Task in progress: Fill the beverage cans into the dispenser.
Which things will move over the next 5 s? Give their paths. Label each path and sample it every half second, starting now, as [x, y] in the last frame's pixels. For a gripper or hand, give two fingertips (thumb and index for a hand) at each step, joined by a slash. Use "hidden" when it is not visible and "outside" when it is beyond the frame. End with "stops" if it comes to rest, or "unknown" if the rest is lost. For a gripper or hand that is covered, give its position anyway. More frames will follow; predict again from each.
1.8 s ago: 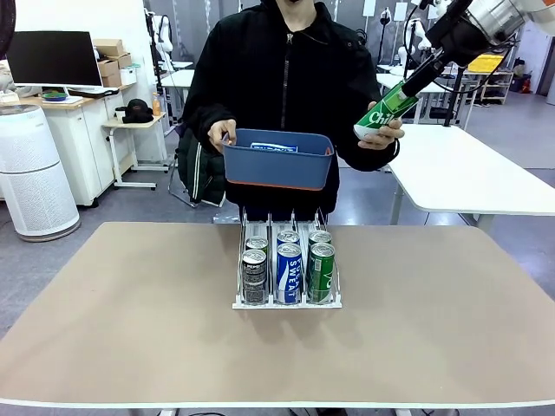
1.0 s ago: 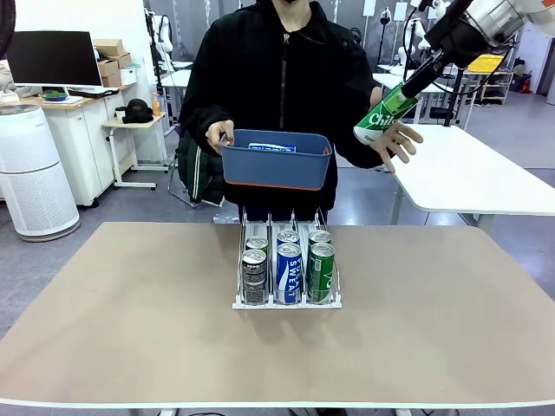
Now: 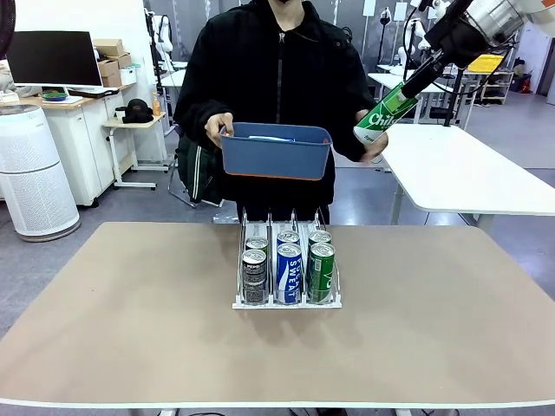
green Chilsung can: [386, 114] [390, 110] [394, 107] [416, 103] [442, 168] [448, 208] [448, 208] [444, 219] [431, 234] [406, 257] [378, 266]
blue plastic basket: [276, 151] [282, 145] [288, 139] stops
hand on the left: [231, 133]/[221, 142] [238, 128]/[229, 137] [245, 122]/[237, 132] stops
hand on the right: [359, 114]/[385, 139] [347, 113]/[367, 134] [336, 112]/[349, 129] [330, 112]/[341, 127] stops
robot's right gripper: [393, 101]/[389, 106] [393, 102]/[389, 107] [393, 100]/[393, 107] [418, 89]/[429, 100] [439, 146]/[449, 161] [451, 190]/[447, 205] [450, 191]/[447, 207] [446, 199]/[444, 214] [436, 216]/[432, 233] [409, 243]/[400, 262] [383, 250]/[372, 267]

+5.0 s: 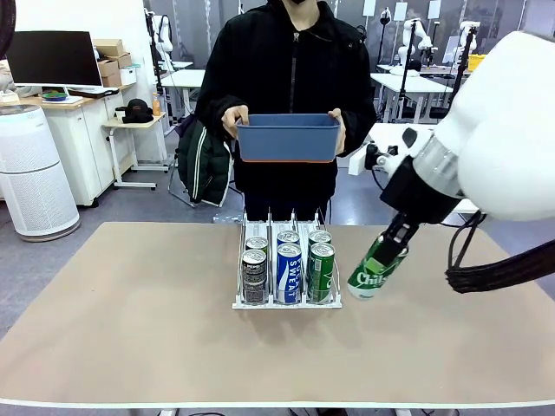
green Chilsung can: [378, 266] [351, 271] [344, 277] [341, 274] [338, 272] [336, 269] [330, 265] [326, 260] [326, 264] [323, 272] [322, 274]
green soda can: [321, 273] [321, 273] [321, 273] [320, 269] [319, 265] [318, 262] stops
green soda can: [318, 258] [318, 258] [318, 258] [317, 255] [316, 252] [316, 249] stops
robot's right gripper: [383, 250]/[372, 267] [357, 256]/[345, 272] [349, 264]/[337, 280] [348, 260]/[336, 275] [341, 260]/[328, 275] [341, 256]/[327, 270] [336, 252]/[322, 265] [332, 242]/[317, 254] [332, 247]/[317, 259] [332, 255]/[314, 269] [335, 250]/[311, 269]

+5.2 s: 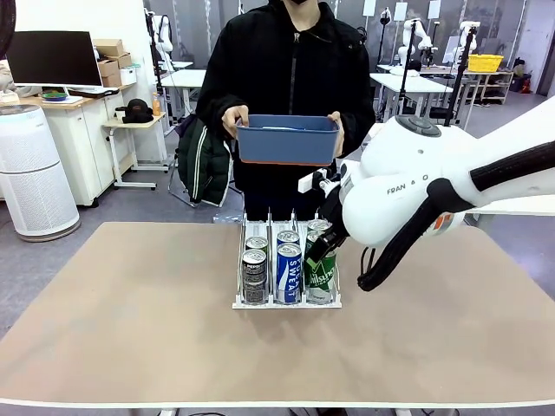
robot's right gripper: [336, 244]/[312, 263] [343, 237]/[319, 255] [343, 240]/[319, 258] [343, 239]/[318, 257] [338, 193]/[312, 202] [343, 133]/[322, 136] [369, 92]/[350, 96] [370, 92]/[350, 96] [370, 92]/[350, 96] [391, 67]/[372, 66] [414, 40]/[393, 39]

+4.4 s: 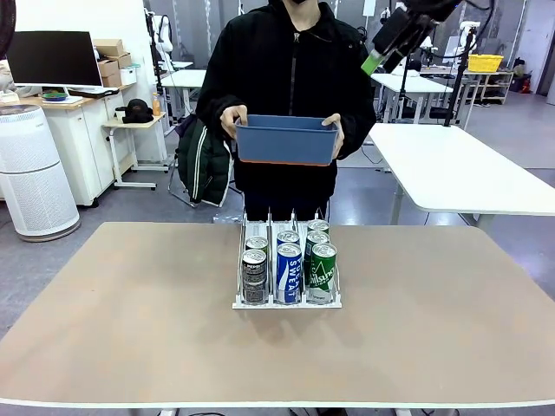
hand on the left: [244, 123]/[236, 133] [244, 123]/[236, 133] [244, 123]/[236, 133] [246, 123]/[238, 132] [258, 124]/[250, 131] [270, 125]/[262, 130] [267, 120]/[255, 124] [240, 105]/[218, 111] [213, 90]/[181, 98] [200, 84]/[165, 93] [197, 83]/[161, 93]
robot's right gripper: [386, 71]/[366, 71] [410, 46]/[390, 44] [419, 26]/[397, 25] stops

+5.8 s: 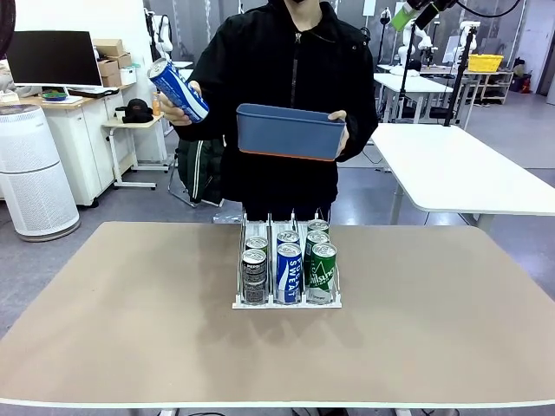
robot's left gripper: outside outside outside [134, 26]/[114, 19] [144, 50]/[124, 43] [156, 60]/[137, 52] [173, 70]/[154, 63] [175, 83]/[157, 75] [177, 90]/[159, 83] stops

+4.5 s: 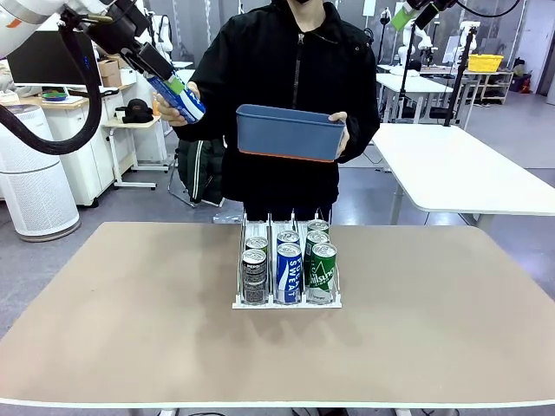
hand on the left: [195, 87]/[159, 97] [196, 87]/[159, 99] [196, 88]/[160, 100] [196, 89]/[160, 101] [196, 90]/[160, 103] [196, 90]/[160, 103] [196, 90]/[160, 103] [196, 90]/[160, 103] [196, 87]/[156, 104] [197, 84]/[144, 109] [193, 83]/[141, 110]
robot's left gripper: [180, 92]/[162, 84] [181, 92]/[163, 84] [178, 93]/[174, 91] [179, 95]/[168, 90] stops

